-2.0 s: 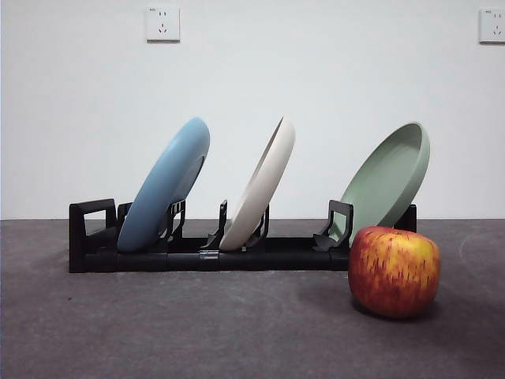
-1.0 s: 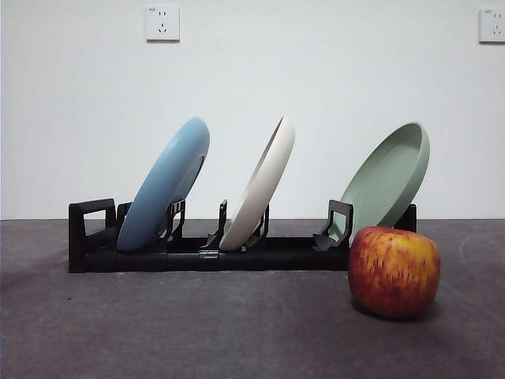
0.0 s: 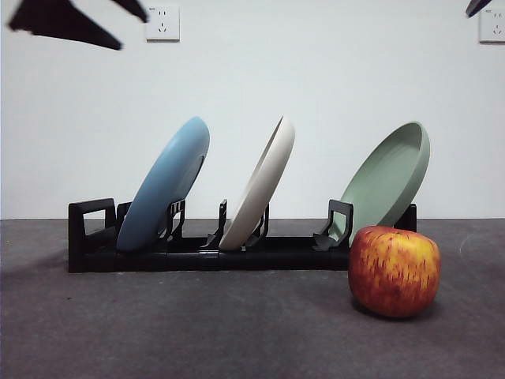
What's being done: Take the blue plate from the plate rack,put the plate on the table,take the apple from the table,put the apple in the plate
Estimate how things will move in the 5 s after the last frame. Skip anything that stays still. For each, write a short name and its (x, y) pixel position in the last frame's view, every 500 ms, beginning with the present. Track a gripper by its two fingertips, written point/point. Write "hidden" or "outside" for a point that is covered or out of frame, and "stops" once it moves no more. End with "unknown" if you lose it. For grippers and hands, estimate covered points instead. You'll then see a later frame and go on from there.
blue plate: (164, 185) (164, 185) (164, 180) (154, 54) (137, 13) (153, 173) (183, 295) (192, 304) stops
red and yellow apple: (394, 272) (394, 272) (394, 272) (394, 272) (394, 272) (394, 272) (394, 272) (394, 272) (393, 267) (375, 203) (244, 153)
left gripper: (121, 47)/(147, 21) (185, 126)/(213, 110) (198, 130)/(204, 130) outside outside (221, 164)/(227, 172) (235, 315)/(229, 331) (174, 48)/(215, 46) outside outside outside
right gripper: (468, 15)/(468, 15) (466, 15)/(466, 15) (466, 16)/(466, 16) (468, 18)/(468, 18) (460, 12)/(460, 12) (457, 11)/(457, 11) (463, 17)/(463, 17) (364, 91)/(443, 124) (337, 265)/(420, 259) (330, 220)/(405, 213) (197, 164)/(274, 178)

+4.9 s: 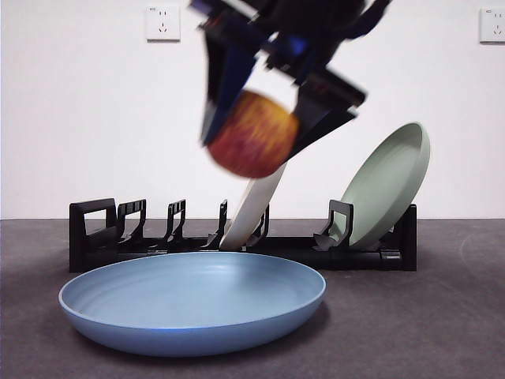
red and yellow apple: (252, 133) (210, 240) (209, 255) (208, 264) stops
left gripper: outside outside outside outside (82, 45)/(85, 40) (83, 62)/(89, 55) outside outside outside outside outside
right gripper: (204, 144)/(281, 161) (171, 220)/(250, 224) (190, 125)/(270, 150) (202, 67)/(282, 104) (454, 26)/(458, 30) (475, 35)/(479, 41) (488, 40)/(492, 48) (487, 41)/(492, 49) (487, 41)/(492, 49) (488, 41)/(492, 49) outside

